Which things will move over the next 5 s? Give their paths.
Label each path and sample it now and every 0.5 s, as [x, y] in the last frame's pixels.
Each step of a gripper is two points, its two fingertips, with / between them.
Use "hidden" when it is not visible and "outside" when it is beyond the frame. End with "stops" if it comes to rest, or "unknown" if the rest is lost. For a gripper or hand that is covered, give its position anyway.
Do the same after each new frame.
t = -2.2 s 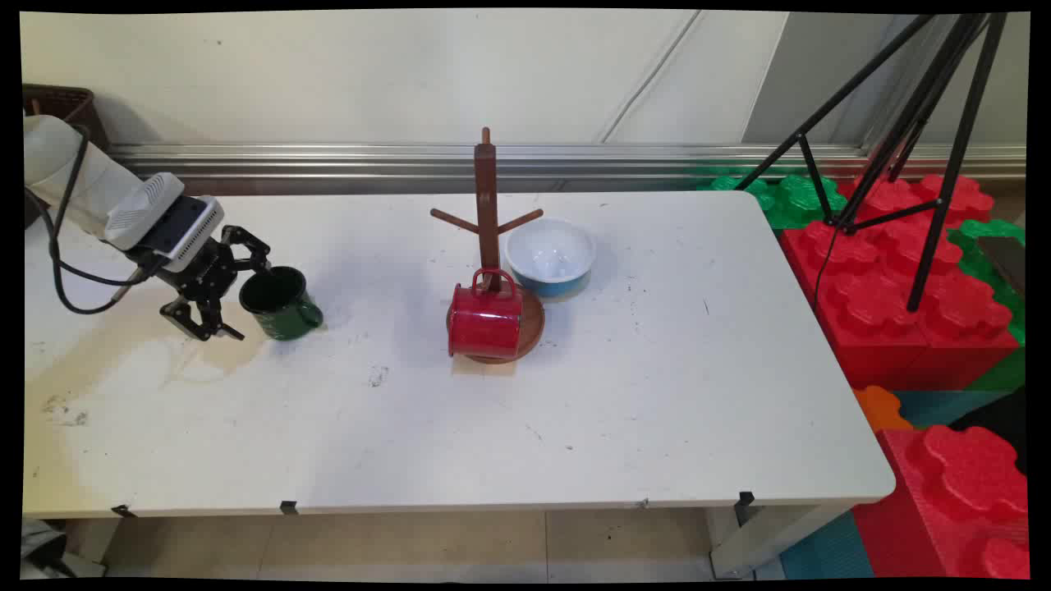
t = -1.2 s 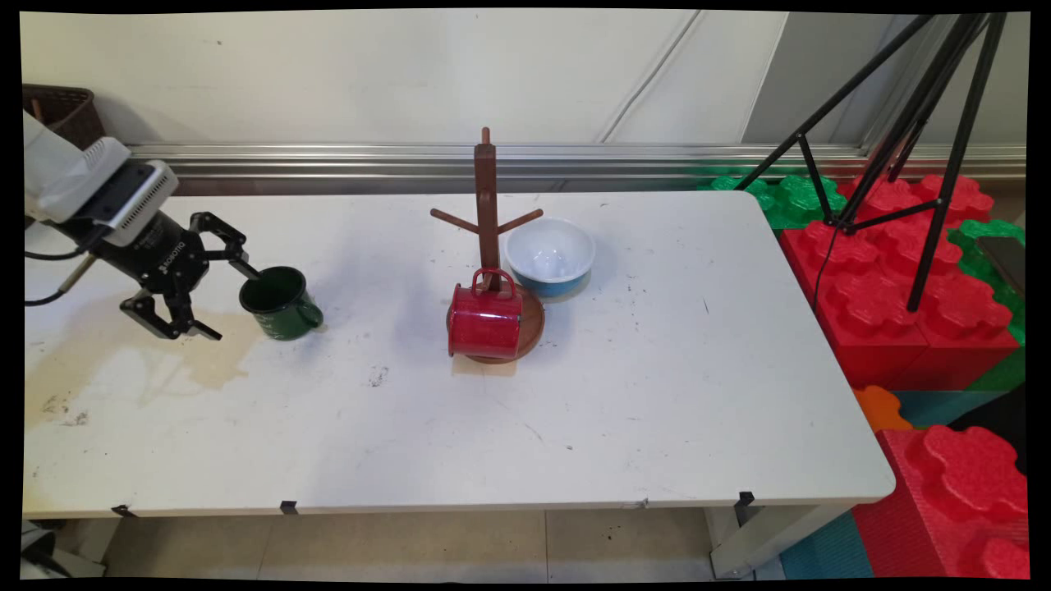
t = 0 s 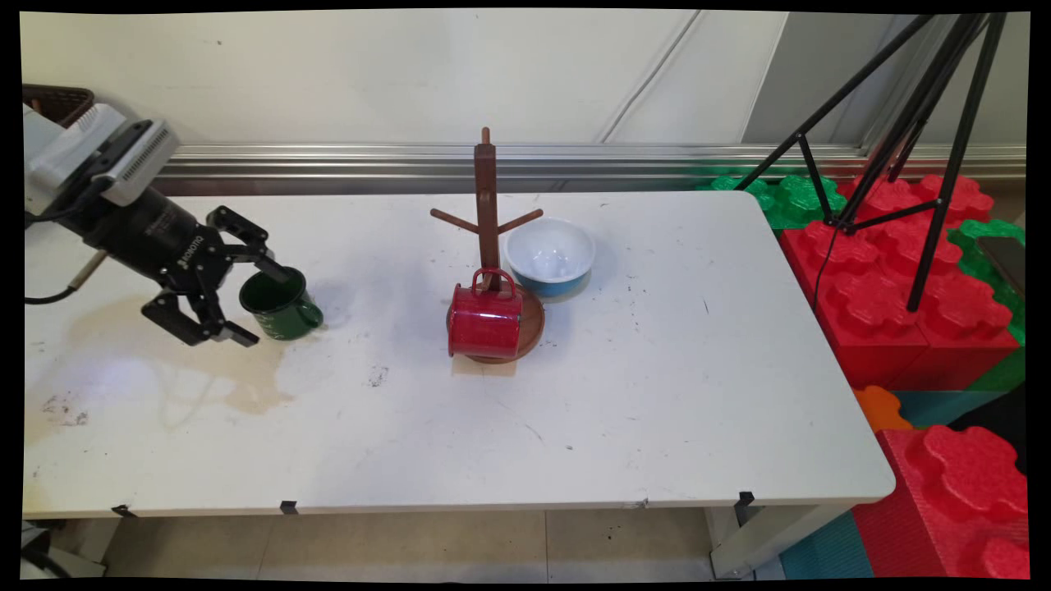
black two-finger gripper: [287, 279]/[256, 341] [319, 286]/[292, 347] [350, 294]/[328, 353] [367, 300]/[351, 356] [384, 305]/[373, 360] [402, 312]/[394, 364] [420, 318]/[414, 369] [434, 318]/[433, 369] [447, 318]/[445, 367] [454, 316]/[453, 362] [458, 315]/[458, 359]

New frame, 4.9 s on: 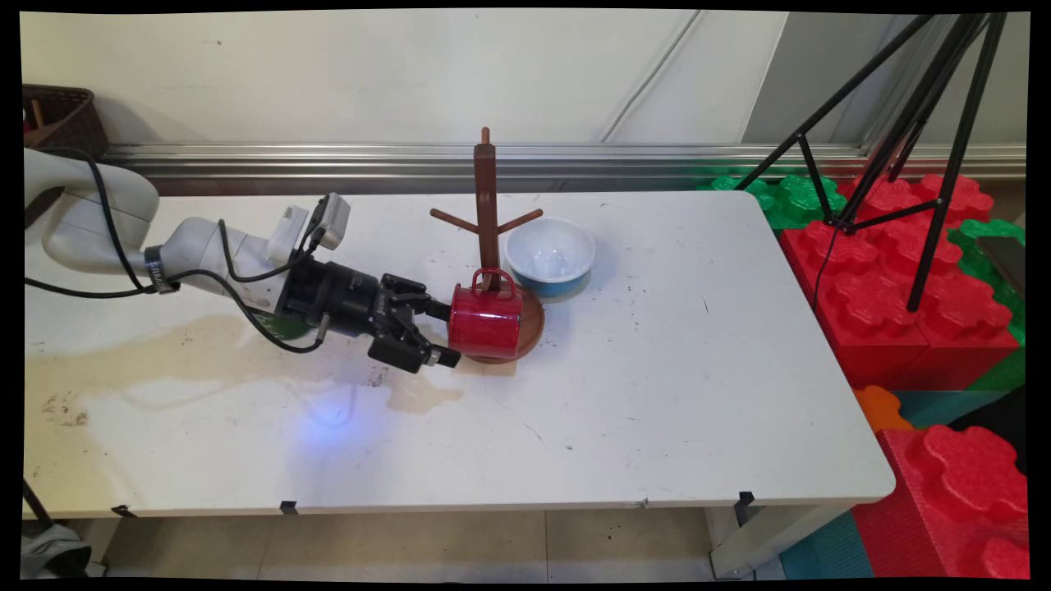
red mug: [486, 320] [486, 320] [486, 320] [487, 320] [486, 319] [484, 316] [483, 315] [476, 324] [463, 338] [440, 354] [409, 361]
black two-finger gripper: [458, 315]/[458, 360] [460, 315]/[460, 358] [461, 314]/[465, 355] [467, 326]/[471, 346] [468, 333]/[470, 340] [466, 331]/[466, 338] [463, 332]/[462, 338] [455, 340]/[454, 347] [441, 355]/[439, 362] [414, 372]/[411, 378] [381, 380]/[377, 386]

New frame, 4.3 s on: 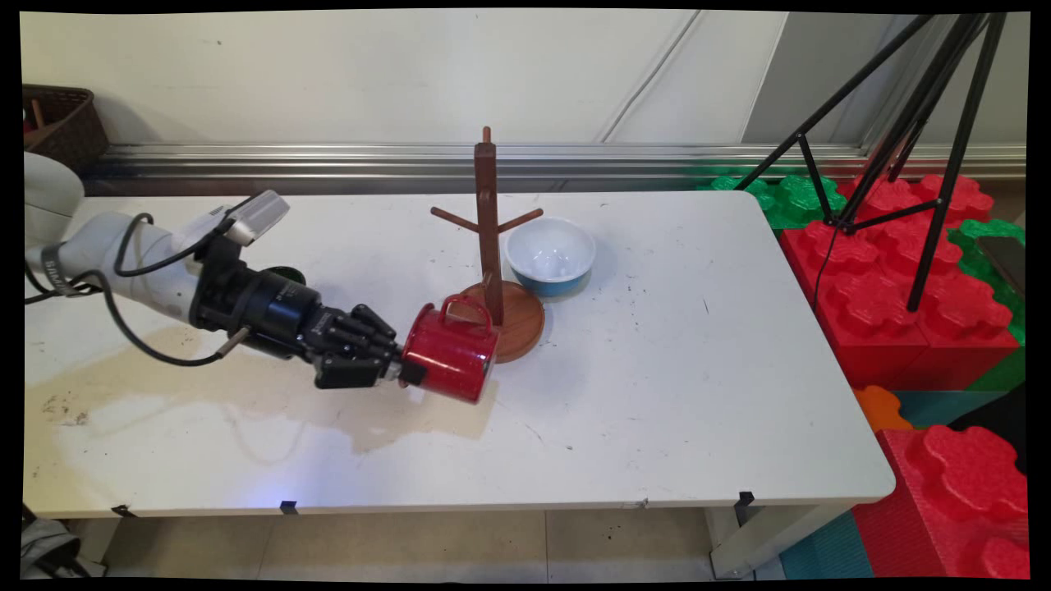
red mug: [450, 351] [419, 358] [388, 365] [355, 369] [327, 376] [301, 374] [287, 366] [270, 365] [255, 368] stops
black two-finger gripper: [425, 369]/[422, 376] [392, 377]/[388, 384] [359, 385]/[354, 391] [324, 386]/[319, 392] [294, 392]/[289, 399] [268, 389]/[263, 395] [253, 382]/[248, 389] [237, 380]/[233, 387] [222, 383]/[219, 390] stops

